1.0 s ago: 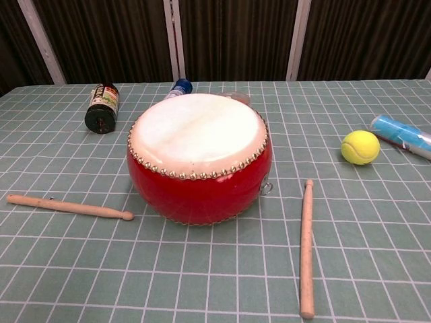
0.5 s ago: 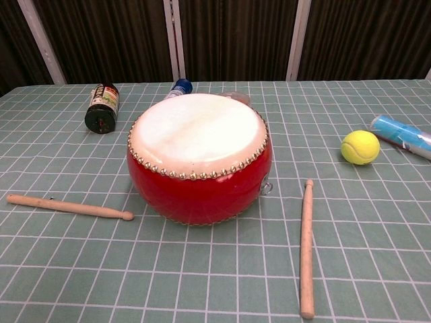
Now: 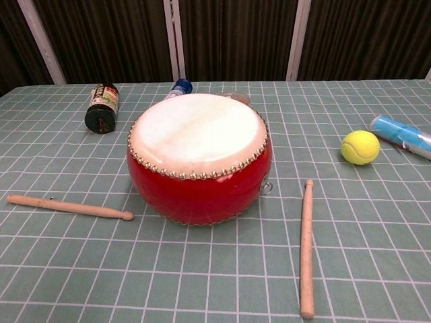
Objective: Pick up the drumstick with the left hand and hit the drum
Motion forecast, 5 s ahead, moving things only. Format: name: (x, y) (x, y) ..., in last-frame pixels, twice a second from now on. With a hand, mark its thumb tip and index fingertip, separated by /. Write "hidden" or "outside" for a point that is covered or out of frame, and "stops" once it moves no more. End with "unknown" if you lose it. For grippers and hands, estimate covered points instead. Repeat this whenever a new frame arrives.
wooden drumstick: (69, 207) (69, 207) (69, 207) (69, 207) (70, 208) (73, 205) (86, 160) (120, 56) (138, 70) (90, 132) hidden
left robot hand: outside outside (22, 200)/(37, 181) (30, 204)/(42, 189) (38, 209)/(46, 198) (40, 206)/(45, 197) (51, 160)/(53, 149) (80, 72)/(78, 54) (101, 83)/(100, 67) (62, 143)/(65, 131) outside

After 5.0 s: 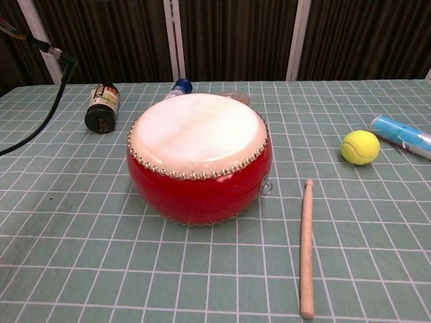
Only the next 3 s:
wooden drumstick: hidden (135, 112) (111, 112) (62, 120) (25, 163) (55, 191) (55, 190)
left robot hand: outside (98, 118)/(102, 104) (75, 114)/(77, 102) (29, 123)/(30, 110) (4, 169)/(12, 153) (0, 179)/(19, 157) outside

